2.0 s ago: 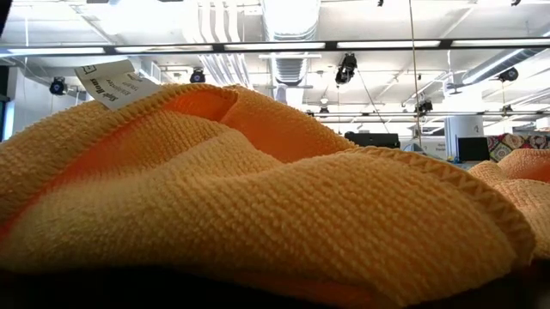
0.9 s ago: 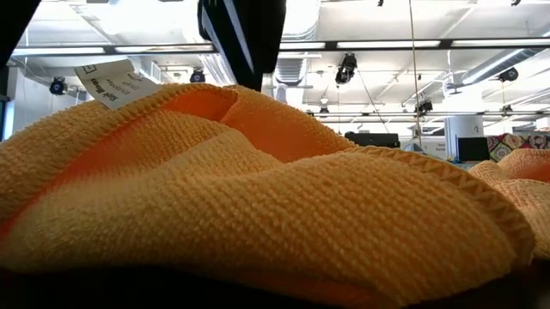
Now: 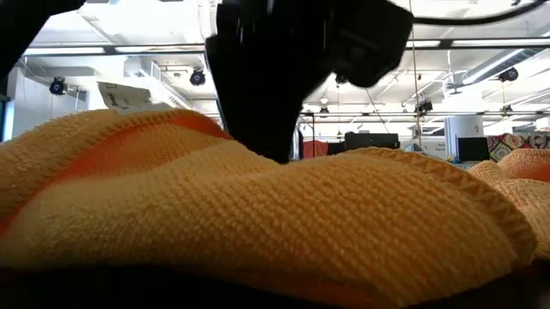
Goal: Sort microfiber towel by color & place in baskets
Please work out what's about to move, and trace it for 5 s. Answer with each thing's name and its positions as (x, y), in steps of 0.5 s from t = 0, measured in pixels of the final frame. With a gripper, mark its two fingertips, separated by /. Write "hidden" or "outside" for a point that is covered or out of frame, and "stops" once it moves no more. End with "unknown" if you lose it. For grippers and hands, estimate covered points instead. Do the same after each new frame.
orange microfiber towel: (249, 204) (249, 204) (244, 203) (231, 193) (231, 168) (237, 150) (258, 101) (260, 56) (262, 12) (229, 5) (193, 0)
robot's left gripper: (262, 205)/(269, 209) (266, 225)/(273, 232) (270, 228)/(270, 228) (242, 155)/(242, 155) (238, 46)/(238, 46) outside outside outside outside outside outside
robot's right gripper: outside outside outside outside outside outside outside outside outside outside/(438, 3) outside

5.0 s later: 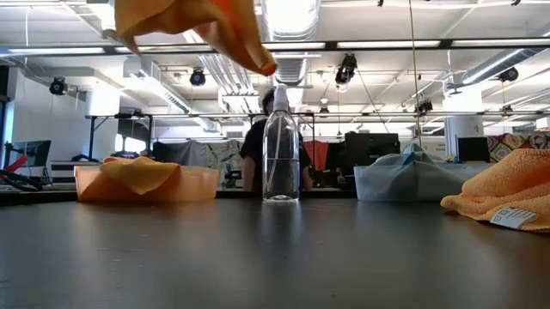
orange microfiber towel: (191, 0) (177, 1) (163, 2) (147, 14) (135, 24) (147, 38) (171, 35) (172, 35) (168, 59) (161, 84) (156, 110)
robot's left gripper: outside outside outside outside outside outside outside outside outside (165, 24)/(165, 24) (157, 47)/(157, 47)
robot's right gripper: outside outside/(423, 1) outside/(424, 1) outside/(414, 4) outside/(396, 2) stops

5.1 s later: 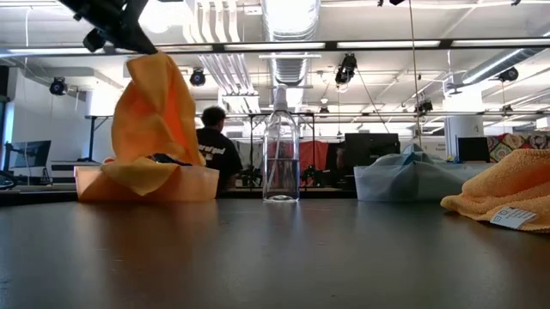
orange microfiber towel: (155, 115) (152, 125) (148, 135) (144, 141) (146, 148) stops
robot's left gripper: (156, 53)/(156, 53) (159, 76)/(159, 76) (149, 88)/(149, 88) (146, 89)/(152, 87) (147, 61)/(154, 52) (136, 17)/(138, 1) (141, 12)/outside outside outside stops
robot's right gripper: (393, 0)/(395, 4) outside/(393, 4) outside/(390, 1) outside/(390, 1) outside outside outside (546, 7)/(540, 15) outside outside outside/(545, 150)

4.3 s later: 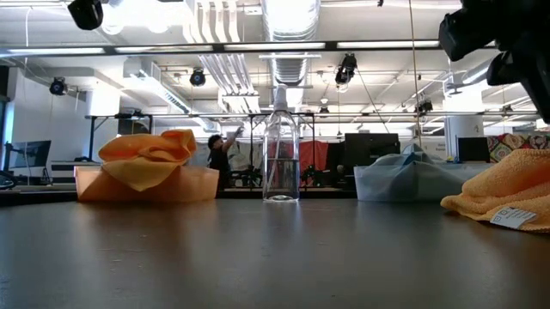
orange microfiber towel: (520, 191) (520, 192) (520, 193) (521, 193) (524, 194) (525, 194) (522, 193) (497, 184) (379, 102) (319, 50) (312, 31)
robot's right gripper: outside outside outside/(534, 159) outside/(541, 182) outside outside outside (533, 168)/(532, 168) (372, 48)/(372, 48) outside outside

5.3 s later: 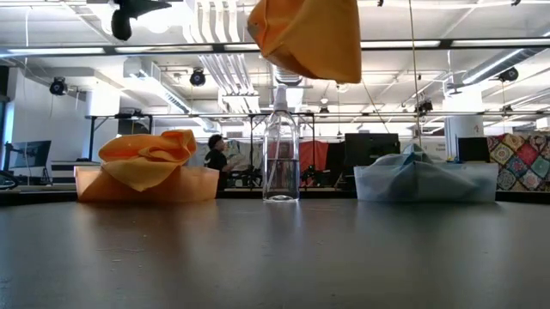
orange microfiber towel: (308, 19) (301, 14) (291, 10) (277, 9) (272, 7) (288, 3) (300, 0) (297, 0) (286, 0) (279, 0) (271, 0)
robot's left gripper: (174, 6)/outside outside outside outside outside outside outside outside outside outside outside

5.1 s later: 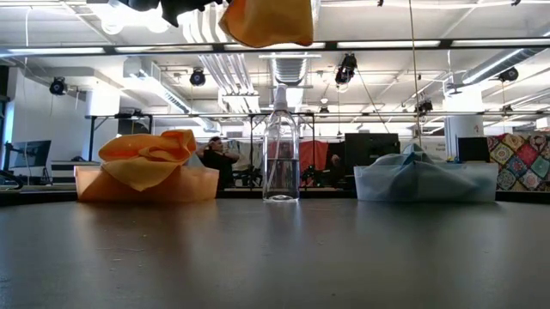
orange microfiber towel: (269, 0) (271, 0) (268, 0) (265, 9) (206, 67) (184, 85) (162, 104) (144, 120) (137, 129) (131, 131) (127, 133)
robot's left gripper: outside outside outside outside outside (188, 15)/(188, 15) (158, 52)/(158, 52) (142, 64)/(142, 64) (143, 92)/(150, 92) (143, 87)/(149, 81) (129, 85)/(135, 82)

